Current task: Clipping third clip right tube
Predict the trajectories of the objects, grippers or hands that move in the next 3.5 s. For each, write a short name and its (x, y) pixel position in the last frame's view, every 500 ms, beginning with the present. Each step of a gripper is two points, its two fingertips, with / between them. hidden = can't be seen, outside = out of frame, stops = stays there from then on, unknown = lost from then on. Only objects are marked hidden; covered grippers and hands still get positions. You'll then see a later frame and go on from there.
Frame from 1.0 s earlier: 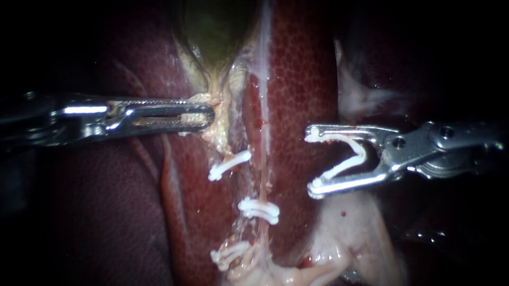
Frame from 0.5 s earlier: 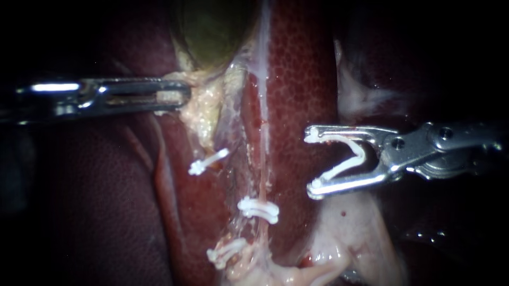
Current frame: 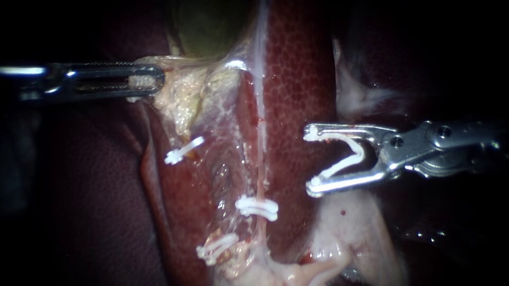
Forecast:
white surgical clip: (336, 156) (311, 172) (284, 188) (267, 186) (256, 185) (256, 184) (255, 184) (257, 179)
right gripper: (305, 129)/(308, 191) (283, 146)/(282, 203) (264, 168)/(262, 214) (247, 169)/(245, 211) (236, 170)/(234, 207) (235, 172)/(232, 201) (231, 180)/(230, 192) (233, 177)/(232, 186)

